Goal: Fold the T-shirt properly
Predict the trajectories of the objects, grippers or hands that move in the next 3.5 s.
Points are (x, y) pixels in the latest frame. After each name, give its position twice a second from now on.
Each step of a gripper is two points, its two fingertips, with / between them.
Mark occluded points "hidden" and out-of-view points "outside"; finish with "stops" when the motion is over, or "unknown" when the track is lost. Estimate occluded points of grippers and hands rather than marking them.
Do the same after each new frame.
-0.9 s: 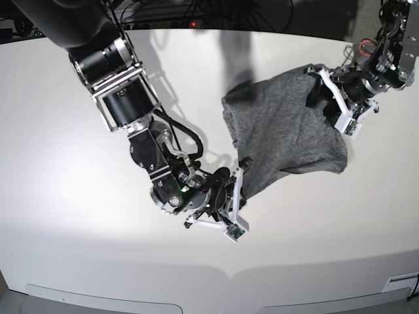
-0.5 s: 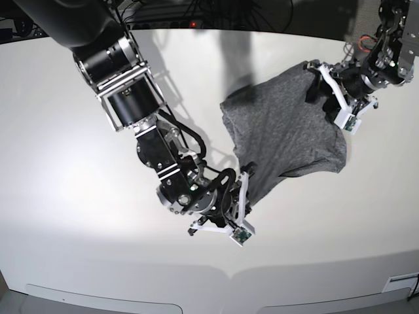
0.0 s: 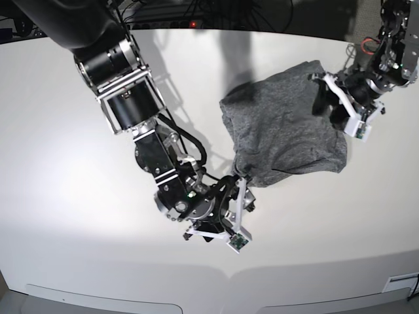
robot's left gripper: (325, 118)/(310, 110) (367, 147)/(365, 147) (363, 125)/(362, 125) (392, 72)/(392, 72) (376, 21)/(375, 21) outside (348, 0)/(348, 0) (300, 1)/(300, 1)
robot's right gripper: (265, 215)/(247, 232) (190, 216)/(183, 220) (111, 148)/(111, 148) (72, 61)/(71, 61) (82, 12)/(82, 12) outside outside (155, 7)/(155, 7)

